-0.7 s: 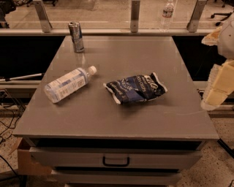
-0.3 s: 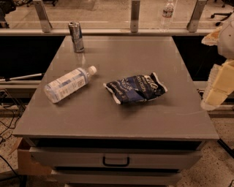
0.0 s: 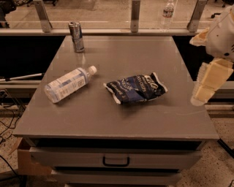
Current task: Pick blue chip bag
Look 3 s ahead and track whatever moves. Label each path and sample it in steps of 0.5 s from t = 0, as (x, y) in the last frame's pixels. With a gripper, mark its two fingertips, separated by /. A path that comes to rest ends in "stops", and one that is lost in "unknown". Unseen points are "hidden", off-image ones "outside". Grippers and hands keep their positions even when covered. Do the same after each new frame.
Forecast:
blue chip bag: (136, 89) (136, 89) (136, 89) (136, 89) (135, 89) (136, 87) (139, 81)
robot gripper: (196, 103)/(191, 42) (166, 105)/(162, 55) (147, 108)/(140, 64) (143, 108)/(136, 64) (138, 104)/(132, 72) (135, 98)/(131, 78) (136, 92)/(134, 76)

